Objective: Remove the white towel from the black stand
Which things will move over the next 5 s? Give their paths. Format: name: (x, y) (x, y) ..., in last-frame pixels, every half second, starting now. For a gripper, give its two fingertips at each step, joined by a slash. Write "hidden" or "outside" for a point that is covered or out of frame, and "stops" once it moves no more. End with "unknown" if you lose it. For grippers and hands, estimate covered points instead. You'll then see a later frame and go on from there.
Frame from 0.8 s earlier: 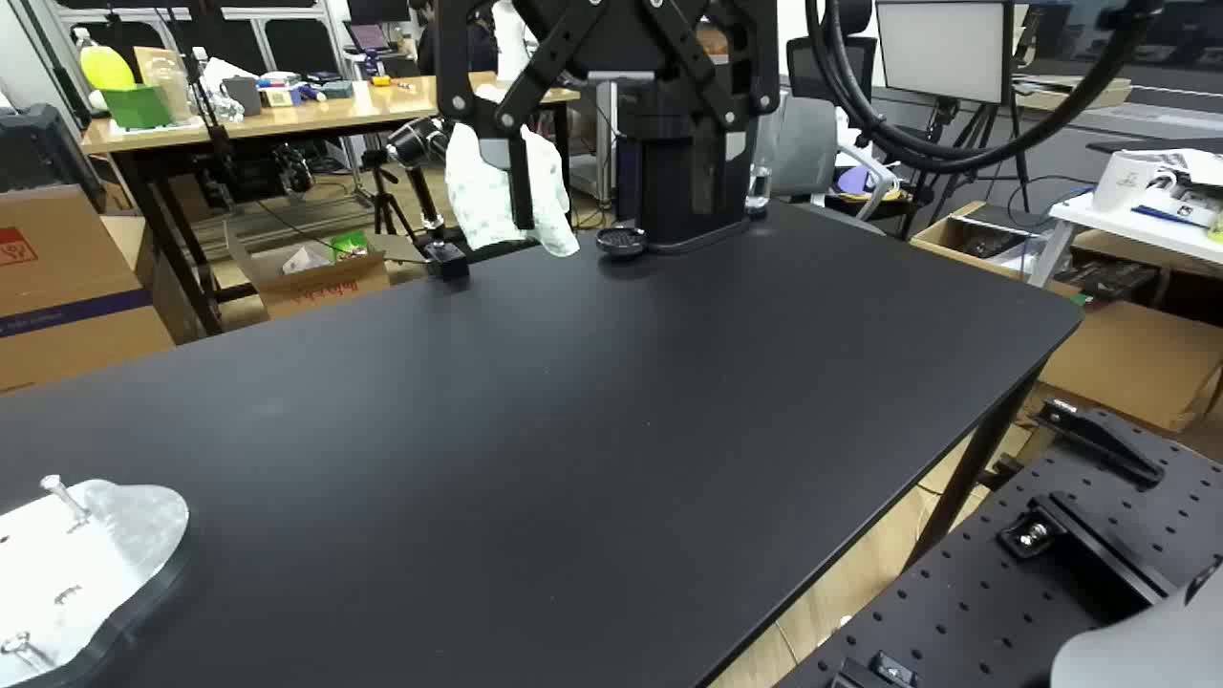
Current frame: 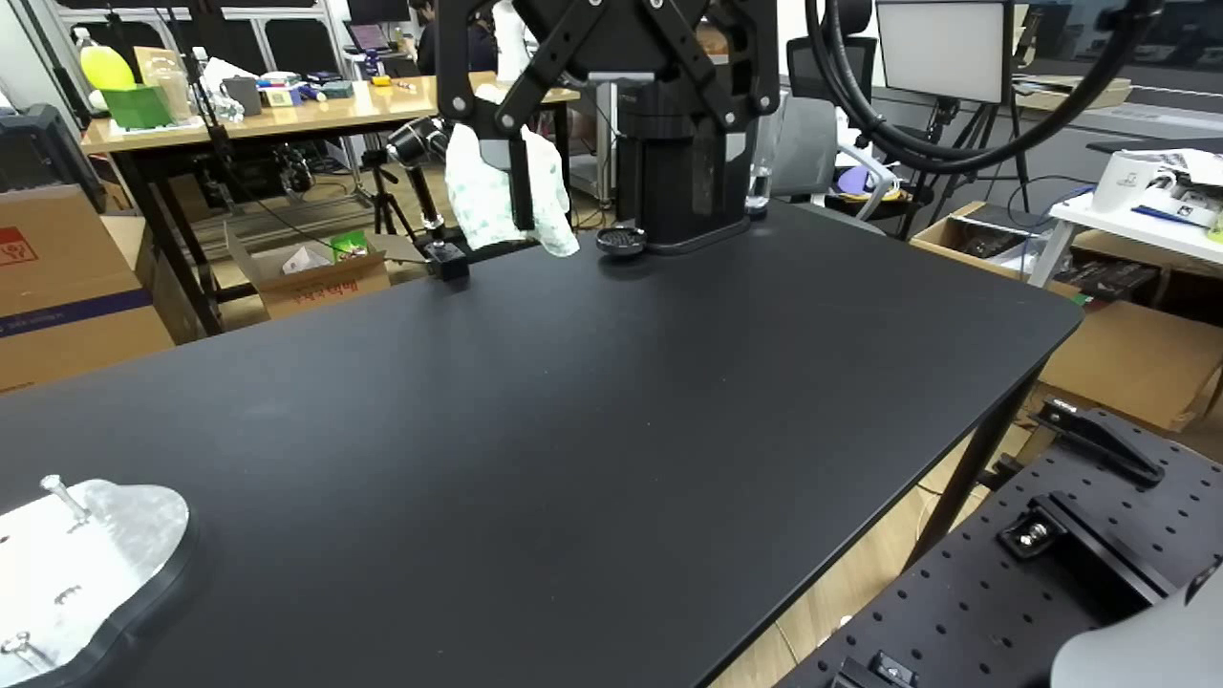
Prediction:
white towel with green pattern: (506, 174) (506, 174) (506, 174) (506, 174) (506, 174) (506, 175) (510, 191) (525, 250) (556, 299) (612, 333) (637, 335)
black two-finger gripper: (524, 226)/(703, 210) (570, 168)/(707, 145) (617, 111)/(711, 80) (529, 101)/(622, 84) (458, 101)/(551, 90) (469, 115)/(527, 107) (489, 135)/(514, 132) (519, 176)/(534, 177) (558, 209)/(567, 213) (611, 231)/(619, 233) (638, 232)/(645, 232)

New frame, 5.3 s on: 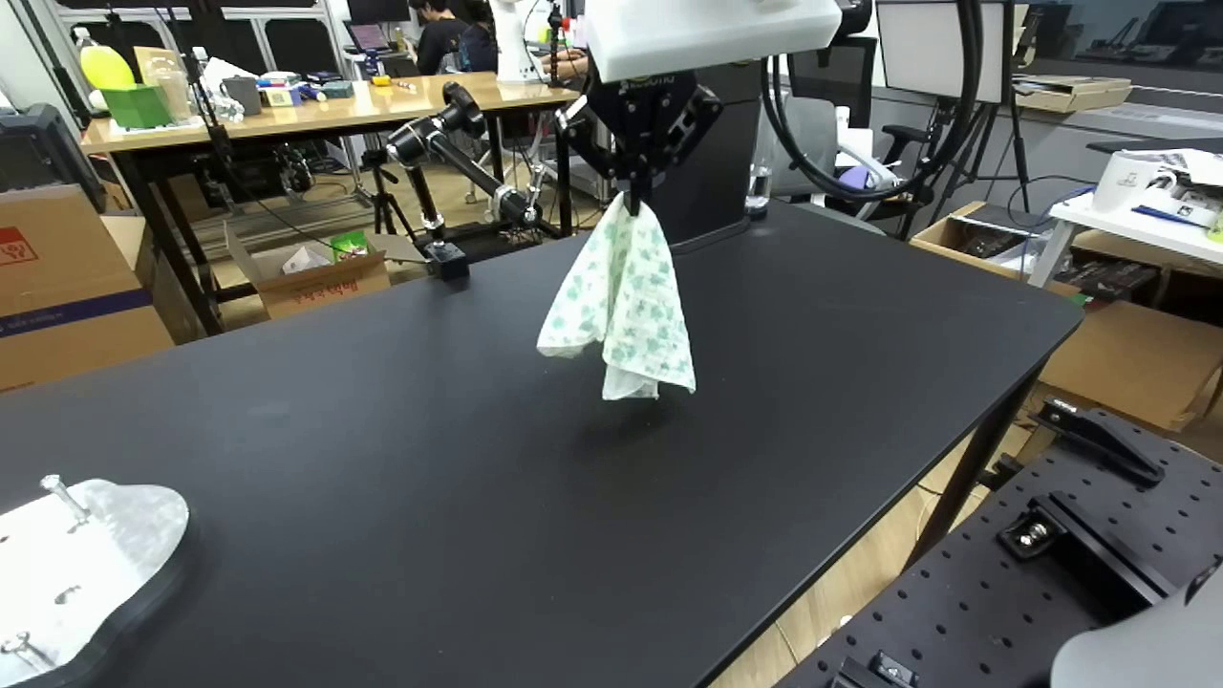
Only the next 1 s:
white towel with green pattern: (623, 304) (614, 375) (613, 380)
black two-finger gripper: (631, 212)/(638, 212) (597, 205)/(663, 205) (584, 176)/(688, 182)

